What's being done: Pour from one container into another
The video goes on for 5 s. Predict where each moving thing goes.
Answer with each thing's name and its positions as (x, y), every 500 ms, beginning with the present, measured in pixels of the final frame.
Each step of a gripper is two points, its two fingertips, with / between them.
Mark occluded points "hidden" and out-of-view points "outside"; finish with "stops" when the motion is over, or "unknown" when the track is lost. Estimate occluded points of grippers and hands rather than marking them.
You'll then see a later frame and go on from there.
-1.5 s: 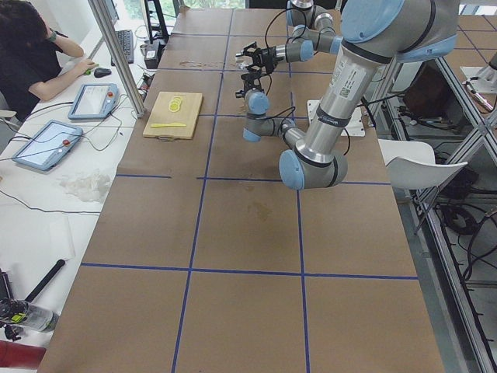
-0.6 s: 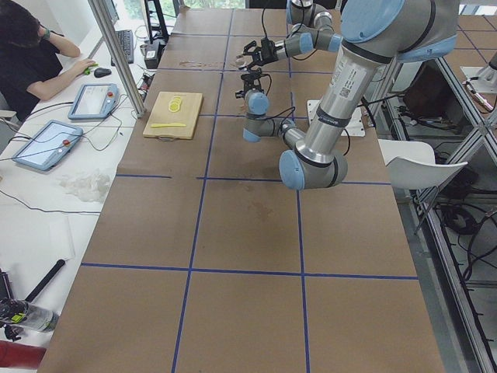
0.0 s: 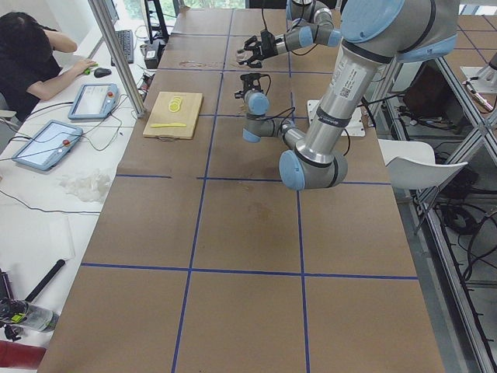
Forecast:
steel jigger: (242, 82) (238, 86) (234, 89) (233, 101) (232, 118) (232, 135) (238, 149) (250, 158) (256, 162) stops
robot's left gripper: (244, 92)/(248, 92) (240, 92)/(244, 92) (234, 98)/(238, 97) (234, 111)/(238, 109) (236, 132)/(240, 130) (229, 147)/(233, 144) (235, 155)/(237, 151) (248, 166)/(249, 162) (251, 168)/(253, 164) (252, 167)/(254, 164) (255, 166)/(257, 163)

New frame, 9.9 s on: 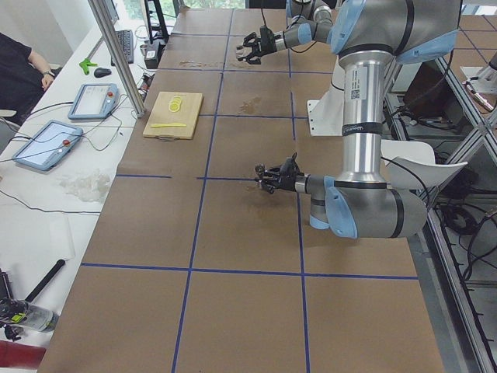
robot's left gripper: (255, 179)/(258, 174) (255, 180)/(259, 173) (254, 184)/(261, 170) (252, 181)/(260, 164) (251, 172)/(259, 156) (250, 170)/(260, 154) (243, 171)/(258, 159) (226, 180)/(242, 172) (202, 204)/(221, 198) (177, 227)/(198, 219) (171, 254)/(192, 242)

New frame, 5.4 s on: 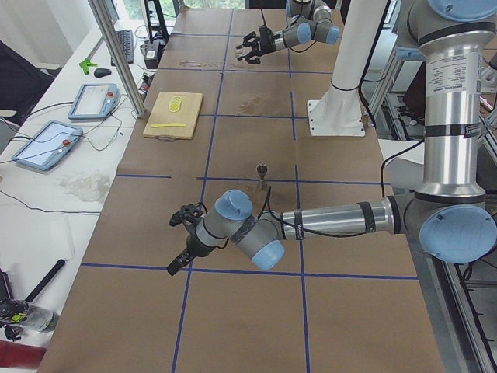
small clear glass cup: (240, 54) (240, 54) (240, 54) (241, 55) (242, 55) (244, 56) (246, 58) (248, 59) (249, 61) (250, 63) (252, 65)
robot's left gripper: (171, 273)/(191, 257) (197, 283)/(211, 260) (212, 278)/(218, 250) (209, 272)/(213, 243) stops
robot's right gripper: (227, 51)/(226, 41) (227, 51)/(226, 41) (227, 51)/(226, 41) (227, 51)/(226, 42) (230, 53)/(229, 44) (233, 55)/(233, 48) (235, 57)/(236, 51) (238, 60)/(239, 54) (238, 62)/(240, 58) (240, 65)/(242, 61) (241, 67)/(242, 62)

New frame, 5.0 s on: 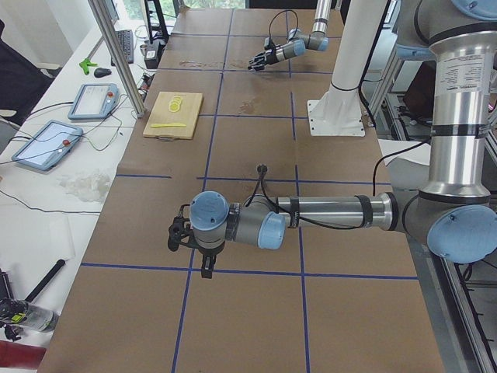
robot's right gripper: (241, 67)/(242, 62) (241, 67)/(242, 62) (241, 67)/(243, 63) (241, 67)/(243, 63) (242, 68)/(244, 61) (242, 69)/(244, 61) (240, 70)/(243, 62) (241, 69)/(244, 60) (241, 67)/(243, 59) (241, 60)/(243, 52) (237, 56)/(239, 47)

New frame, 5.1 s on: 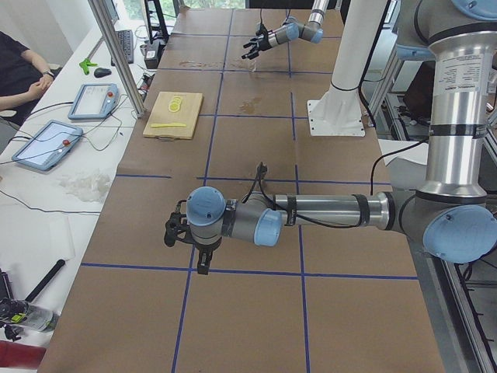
robot's right gripper: (235, 55)/(237, 46) (222, 44)/(223, 34) (222, 20)/(220, 11) (235, 1)/outside (247, 5)/outside (250, 6)/(249, 1) stops

